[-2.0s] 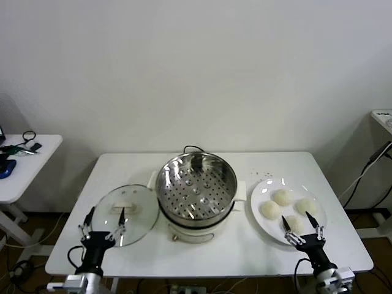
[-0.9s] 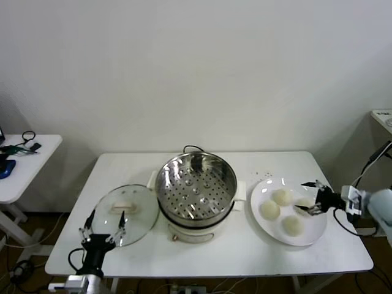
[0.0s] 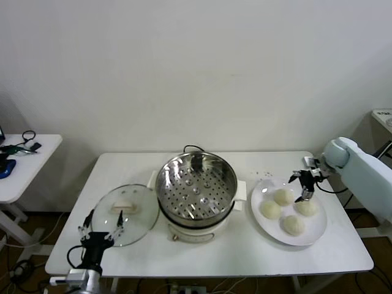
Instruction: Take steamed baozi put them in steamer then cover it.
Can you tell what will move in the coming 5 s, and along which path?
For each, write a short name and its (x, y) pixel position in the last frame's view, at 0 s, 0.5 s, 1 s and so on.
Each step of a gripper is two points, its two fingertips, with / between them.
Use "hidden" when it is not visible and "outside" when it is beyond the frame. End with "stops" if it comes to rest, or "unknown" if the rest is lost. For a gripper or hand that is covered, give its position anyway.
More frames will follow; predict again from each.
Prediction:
white baozi: (282, 197) (282, 197) (282, 197) (282, 195) (275, 178) (253, 159) (223, 159) (197, 163) (196, 173) stops
robot's left gripper: (92, 209)/(120, 210) (94, 210)/(122, 211) (94, 213)/(122, 213) (94, 216)/(122, 215) (94, 218)/(122, 218) (94, 223)/(122, 223) (94, 224)/(122, 224) (91, 226)/(119, 226) (89, 230)/(116, 229) (88, 230)/(116, 229) (91, 226)/(119, 226)
robot's right gripper: (290, 185)/(296, 204) (284, 187)/(291, 205) (283, 190)/(289, 206) (282, 189)/(288, 204) (274, 170)/(283, 185) (241, 136)/(255, 149) (200, 142)/(219, 148) (188, 163)/(208, 164) (187, 175)/(208, 174) (189, 172)/(211, 171) (206, 156)/(228, 164)

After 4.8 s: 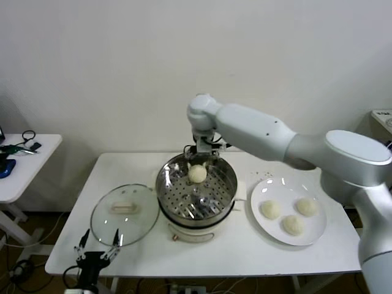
white baozi: (270, 209) (270, 209) (270, 209) (270, 209) (270, 209) (270, 209) (268, 192) (252, 173) (219, 170) (186, 167) (182, 184)
robot's left gripper: (89, 228)/(117, 228) (93, 223)/(121, 223) (90, 224)/(119, 224) (89, 224)/(117, 223) (89, 226)/(117, 226) (90, 227)/(119, 227) (91, 229)/(119, 228) (93, 229)/(121, 229) (95, 228)/(123, 229) stops
robot's right gripper: (195, 163)/(218, 165) (232, 152)/(248, 168) (263, 173)/(272, 193) (272, 192)/(279, 212) (272, 201)/(277, 221) (272, 204)/(276, 219) (272, 191)/(275, 206) (255, 146)/(258, 162) (214, 142)/(217, 158) (188, 164)/(192, 181) (184, 181)/(188, 198)

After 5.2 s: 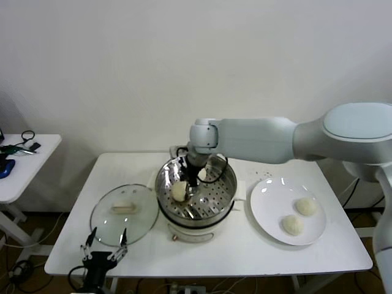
white baozi: (293, 225) (293, 225) (293, 225) (293, 225) (293, 225) (293, 225) (293, 225) (291, 222) (278, 195) (257, 160) (218, 172)
robot's left gripper: (96, 227)/(125, 227) (96, 226)/(124, 227) (96, 228)/(125, 228) (92, 229)/(122, 230) (88, 232)/(118, 232) (89, 232)/(118, 232) (89, 232)/(118, 232) (90, 231)/(119, 231) (91, 229)/(120, 230) (94, 226)/(123, 227) (97, 222)/(125, 224)
robot's right gripper: (184, 184)/(188, 201) (183, 183)/(189, 203) (213, 168)/(220, 189) (258, 176)/(267, 199) (286, 201)/(296, 224) (297, 213)/(306, 236) (292, 215)/(301, 236) (292, 215)/(299, 232) (279, 191)/(290, 206) (245, 153)/(263, 163) (207, 174)/(227, 175)

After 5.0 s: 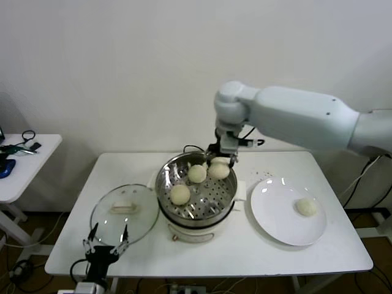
white baozi: (219, 170) (209, 199) (205, 209) stops
white baozi: (306, 207) (306, 207) (306, 207) (306, 207) (306, 207) (306, 207) (306, 207) (306, 207) (305, 207) (303, 205) (293, 180)
robot's right gripper: (208, 172)/(228, 173) (200, 202)/(220, 199) (194, 213)/(219, 208) (200, 193)/(225, 191) (236, 162)/(259, 174) (284, 173)/(297, 193) (308, 193)/(318, 214) (309, 196)/(318, 216) (303, 198)/(311, 217) (303, 198)/(310, 214) (288, 172)/(294, 187)

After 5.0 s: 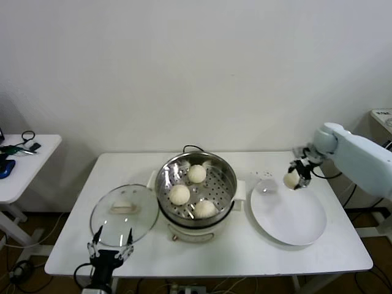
white baozi: (293, 180) (257, 166) (222, 152) (217, 172) (216, 185) stops
robot's left gripper: (102, 225)/(131, 227) (102, 224)/(130, 226) (102, 220)/(130, 222) (99, 219)/(128, 220) (98, 218)/(127, 219) (98, 218)/(127, 219) (95, 216)/(124, 217) (94, 214)/(123, 216) (92, 213)/(121, 216) (91, 212)/(118, 222) (102, 213)/(117, 228)
robot's right gripper: (288, 172)/(294, 187) (251, 144)/(256, 160) (220, 148)/(225, 165) (215, 170)/(220, 187) (216, 178)/(221, 195) (217, 175)/(223, 195) (222, 159)/(226, 179) (234, 142)/(230, 164) (255, 141)/(242, 159) (279, 153)/(260, 165) (299, 176)/(278, 182)

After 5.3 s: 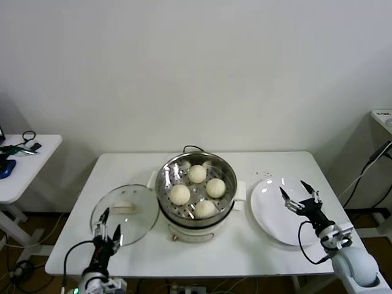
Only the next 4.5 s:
glass lid with white handle: (124, 215) (124, 215) (124, 215) (124, 215) (124, 215) (122, 215) (111, 212) (91, 207) (95, 191) (125, 183)
robot's left gripper: (110, 207)/(121, 223) (121, 196)/(128, 210) (120, 192)/(125, 207) (119, 188)/(124, 203) (122, 188)/(125, 199) (124, 193)/(124, 195) (111, 189)/(112, 191) (88, 182)/(88, 184) (92, 164)/(93, 165) (127, 155)/(127, 157)
robot's right gripper: (302, 183)/(281, 189) (304, 187)/(282, 192) (304, 188)/(282, 194) (304, 190)/(282, 195) (303, 191)/(281, 197) (303, 192)/(281, 198) (303, 190)/(281, 197) (302, 188)/(280, 195) (297, 185)/(276, 192) (292, 183)/(272, 191)

